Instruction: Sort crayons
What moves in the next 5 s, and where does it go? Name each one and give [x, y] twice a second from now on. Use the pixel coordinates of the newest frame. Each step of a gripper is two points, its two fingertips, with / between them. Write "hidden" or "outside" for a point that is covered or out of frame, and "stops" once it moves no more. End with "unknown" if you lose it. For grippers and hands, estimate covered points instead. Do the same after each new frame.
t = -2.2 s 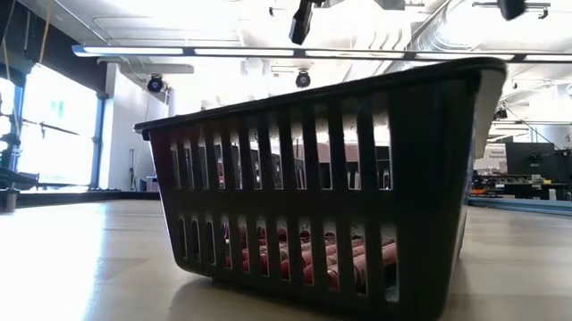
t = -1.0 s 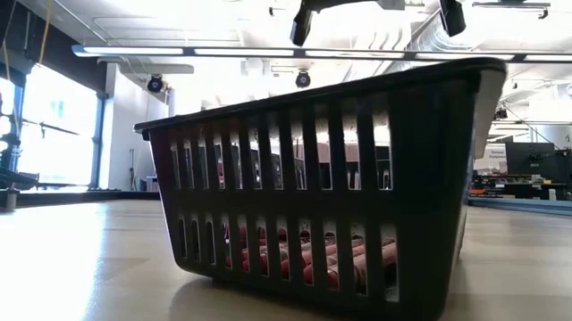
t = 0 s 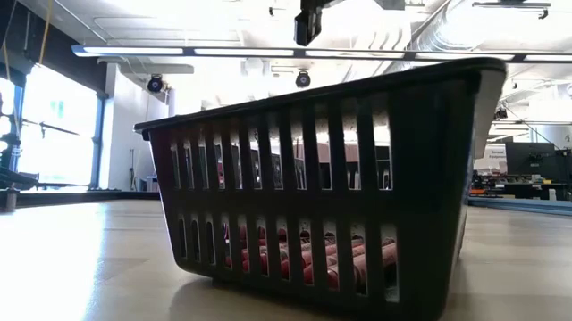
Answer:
left gripper: outside outside [376, 53]/[385, 36] [378, 130]/[390, 124] [369, 185]/[382, 181] [359, 205]/[371, 203] [357, 211]/[365, 210] [357, 209]/[361, 208] [347, 193]/[351, 192] [317, 158]/[322, 156] [291, 144]/[297, 142]

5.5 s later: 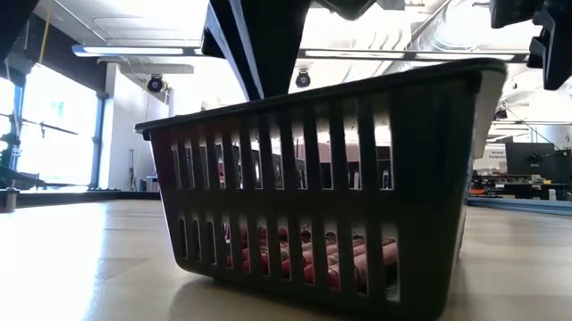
left gripper: [265, 130]/[273, 128] [309, 99]/[322, 85] [283, 67]/[291, 65] [269, 61]/[274, 60] [258, 72]/[263, 71] [254, 75]/[259, 74] stops
right gripper: [553, 91]/[545, 88] [498, 107]/[492, 104] [451, 143]/[442, 140] [437, 174]/[426, 171] [430, 196]/[417, 193] [434, 208]/[423, 206] [441, 210]/[433, 208] [450, 195]/[445, 193] [440, 138]/[434, 136] outside outside

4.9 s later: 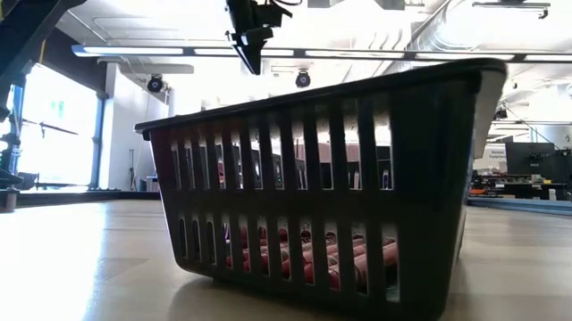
left gripper: [255, 76]/[260, 75] [255, 76]/[261, 75] [259, 75]/[264, 74] [278, 92]/[283, 90] [304, 129]/[311, 126] [326, 176]/[336, 174] [341, 207]/[351, 205] [342, 210]/[348, 209] [334, 199]/[338, 198] [312, 172]/[316, 170] [293, 125]/[298, 123]
right gripper: outside outside [451, 147]/[441, 143] [455, 131]/[445, 127] [464, 110]/[455, 106] [476, 99]/[468, 96] [489, 92]/[481, 89] [494, 90]/[486, 87] [477, 109]/[469, 106] [446, 161]/[436, 158] [430, 195]/[419, 192]

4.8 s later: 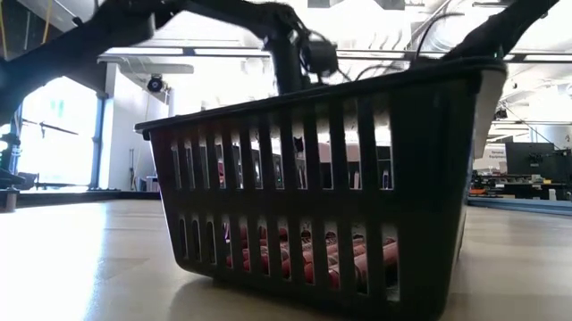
left gripper: [299, 155]/[303, 153] [280, 83]/[286, 80] [248, 23]/[255, 18] [246, 21]/[253, 15] [245, 20]/[252, 15] [244, 21]/[251, 15] [245, 18]/[253, 12] [245, 20]/[253, 14] [246, 23]/[253, 17] [247, 30]/[255, 25] [246, 31]/[253, 26]
right gripper: [427, 192]/[416, 189] [434, 200]/[423, 197] [441, 209]/[430, 206] [441, 209]/[432, 207] [441, 210]/[433, 208] [442, 210]/[433, 208] [448, 205]/[438, 203] [458, 207]/[449, 205] [466, 211]/[460, 208] [471, 210]/[466, 207] [452, 174]/[448, 172]

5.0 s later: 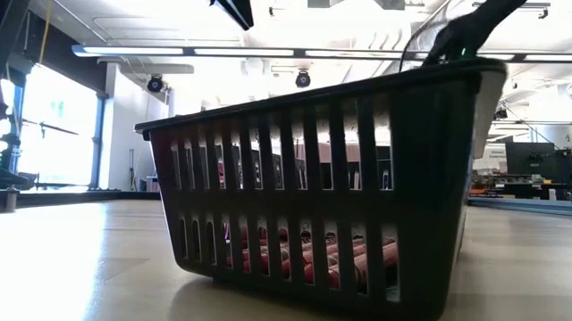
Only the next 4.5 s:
left gripper: [246, 31]/[253, 26] [244, 32]/[250, 27] [245, 31]/[251, 27] [247, 30]/[253, 26] [248, 29]/[254, 25] [251, 29]/[257, 25] [248, 35]/[254, 32] [244, 42]/[250, 39] [241, 45]/[247, 42] [240, 45]/[247, 43]
right gripper: [452, 174]/[448, 172] [480, 111]/[475, 109] outside outside outside [487, 142]/[452, 133] [437, 160]/[418, 156] [425, 185]/[409, 182] [419, 202]/[406, 200] [417, 209]/[407, 207]

